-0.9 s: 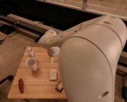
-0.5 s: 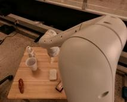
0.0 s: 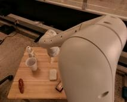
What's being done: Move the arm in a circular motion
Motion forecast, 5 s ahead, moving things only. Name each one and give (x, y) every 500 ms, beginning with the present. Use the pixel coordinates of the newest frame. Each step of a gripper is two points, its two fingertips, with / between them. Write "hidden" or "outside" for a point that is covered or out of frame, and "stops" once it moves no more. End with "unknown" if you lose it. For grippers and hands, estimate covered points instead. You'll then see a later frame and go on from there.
robot's right gripper: (52, 64)/(61, 54) (52, 64)/(61, 54) (52, 64)/(61, 54) (51, 66)/(61, 56) (60, 68)/(71, 59) (71, 65)/(83, 58) (76, 59)/(88, 53) (73, 55)/(84, 49) (66, 51)/(76, 45) (58, 50)/(67, 43) (48, 52)/(55, 43)

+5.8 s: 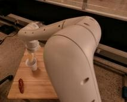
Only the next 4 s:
robot's right gripper: (32, 61)/(39, 49) (25, 72)/(31, 57) (33, 80)/(39, 63) (48, 87)/(57, 69) (67, 86)/(78, 71) (80, 72)/(92, 62) (84, 61)/(95, 53) (74, 54)/(84, 47) (65, 51)/(74, 43)

